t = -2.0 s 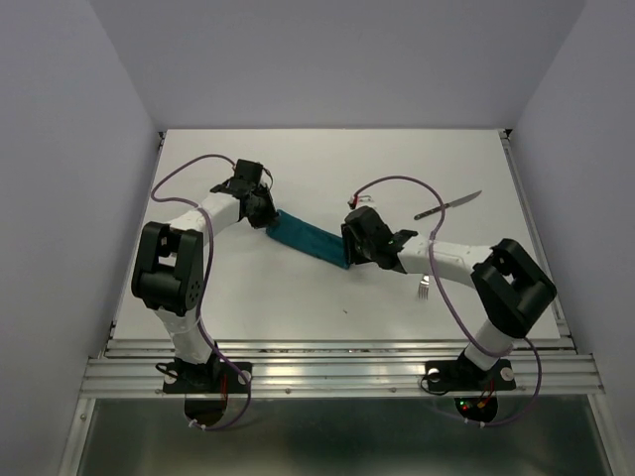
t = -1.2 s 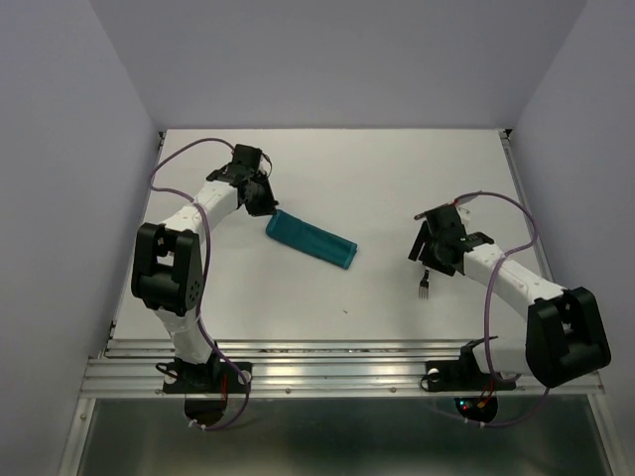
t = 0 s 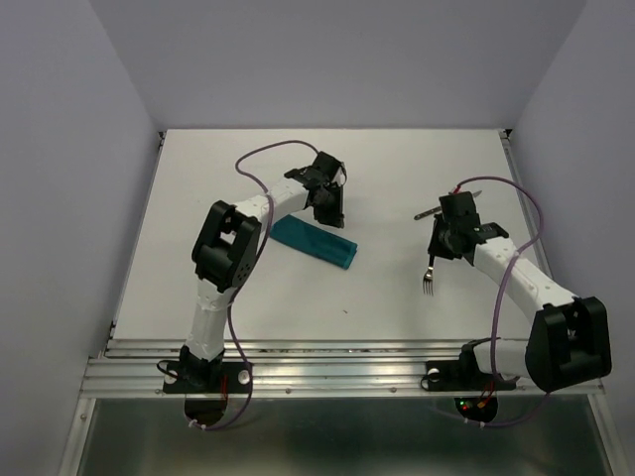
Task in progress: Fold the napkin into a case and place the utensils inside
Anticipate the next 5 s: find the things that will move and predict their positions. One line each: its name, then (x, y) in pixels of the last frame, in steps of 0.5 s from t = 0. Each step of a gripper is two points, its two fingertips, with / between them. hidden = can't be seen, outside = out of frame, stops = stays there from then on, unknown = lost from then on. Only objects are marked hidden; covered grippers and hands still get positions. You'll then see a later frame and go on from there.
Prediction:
teal folded napkin: (311, 239) (310, 242) (309, 252) stops
dark-handled metal fork: (432, 257) (428, 262) (399, 267) (397, 261) (384, 262) (362, 261) (341, 260) (334, 259) (329, 255) (326, 254) (321, 252)
robot's left gripper: (340, 225)/(343, 225) (350, 245)/(352, 245) (343, 259)/(345, 260) (336, 263)/(336, 263) (337, 268)/(337, 268) (289, 222)/(289, 222) (284, 217)/(284, 217) (285, 220)/(285, 220) (285, 220)/(285, 220) (280, 208)/(280, 208) (278, 213)/(278, 213)
robot's right gripper: (432, 250)/(434, 251) (428, 253)/(430, 253) (396, 260)/(398, 260) (394, 253)/(396, 252) (382, 258)/(384, 258) (358, 256)/(359, 255) (335, 256)/(337, 255) (332, 260)/(333, 259) (327, 257)/(328, 257) (323, 255)/(325, 254) (321, 253)/(322, 253)

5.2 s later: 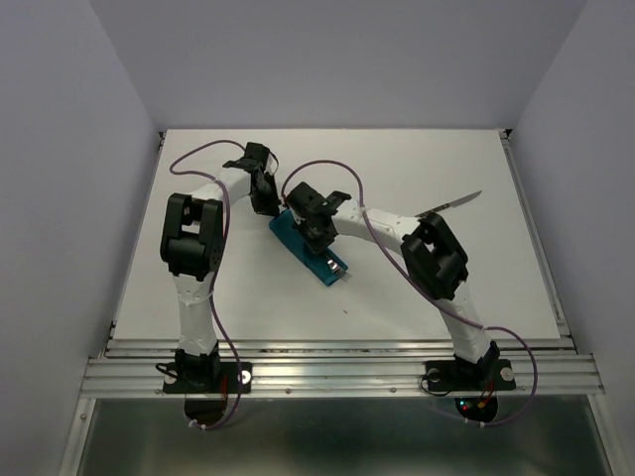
teal folded napkin: (309, 247) (309, 246) (313, 247) (316, 248) (318, 249) stops
robot's left gripper: (279, 215)/(279, 215) (280, 215)/(280, 215) (282, 216)/(282, 216) (290, 218)/(290, 218) stops

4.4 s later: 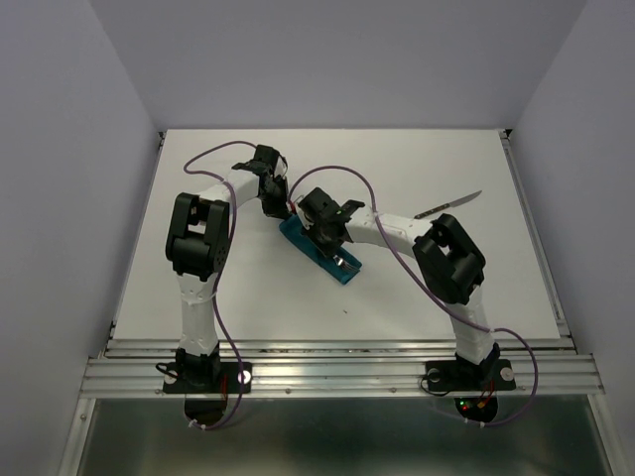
dark-handled table knife: (449, 204) (449, 204) (449, 204) (449, 204) (449, 204) (449, 204) (449, 204) (449, 204) (449, 204) (449, 210) (450, 223)
robot's right gripper: (326, 250)/(327, 248) (328, 248)/(329, 246) (331, 245)/(332, 243) (331, 239)/(333, 238) (331, 237)/(333, 235) (330, 237)/(333, 233) (335, 232)/(347, 218) (403, 194)/(427, 195) (426, 204)/(448, 212) (427, 203)/(448, 211) (430, 184)/(451, 192)

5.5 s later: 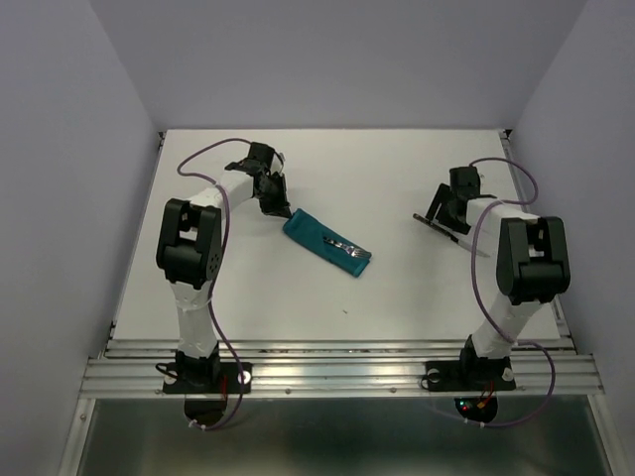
dark-handled table knife: (451, 236) (446, 255) (444, 255) (428, 257) (423, 260) stops
robot's right gripper: (433, 219)/(453, 228) (428, 241)/(449, 250) (428, 244)/(440, 247) (428, 249)/(429, 249) (405, 235)/(420, 234) (340, 240)/(351, 232) (336, 243)/(345, 234) (334, 247)/(341, 240) (334, 250)/(341, 244) (333, 251)/(335, 249) (331, 254)/(335, 250)

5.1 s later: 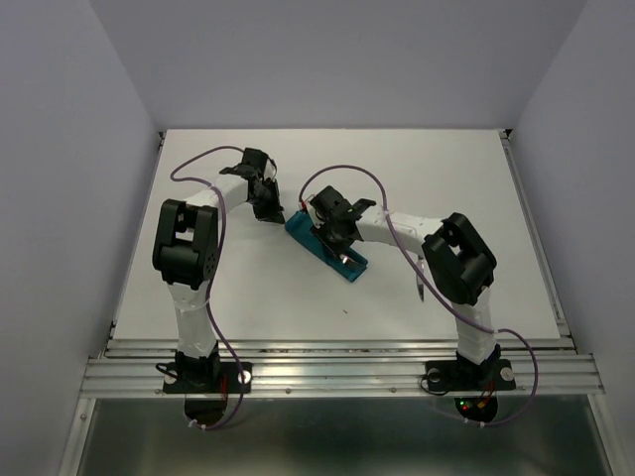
dark-handled table knife: (420, 264) (420, 264) (420, 264) (420, 264) (405, 253) (381, 235) (372, 243) (367, 259) (360, 257) (353, 257) (346, 257)
robot's right gripper: (331, 255)/(336, 249) (334, 242)/(346, 234) (399, 234)/(414, 234) (411, 248)/(426, 249) (419, 252)/(420, 252) (384, 223)/(385, 222) (363, 245)/(364, 244) (358, 253)/(359, 252) (353, 253)/(354, 252) (343, 252)/(344, 251) (338, 252)/(338, 250)

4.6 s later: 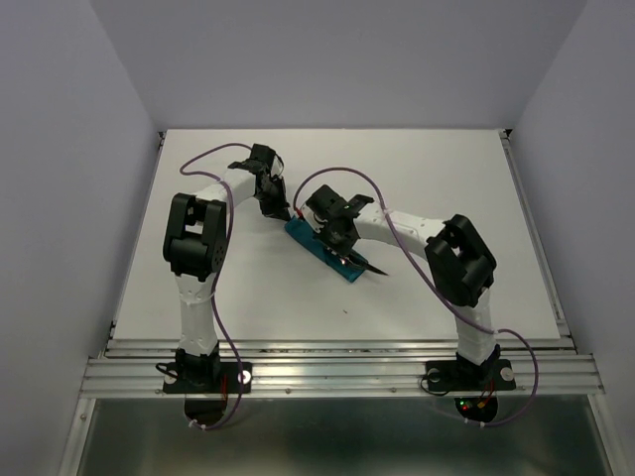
dark-handled table knife: (351, 257) (345, 257) (339, 252) (337, 249) (338, 250) (341, 252) (341, 252) (341, 252) (341, 252) (341, 252) (340, 246)
robot's right gripper: (342, 251)/(343, 250) (336, 251)/(337, 250) (331, 245)/(331, 244) (330, 242)/(331, 241) (325, 242)/(329, 238) (328, 239)/(333, 234) (338, 251)/(342, 246) (337, 252)/(344, 245) (341, 259)/(348, 252) (343, 257)/(346, 254) (340, 252)/(343, 249)

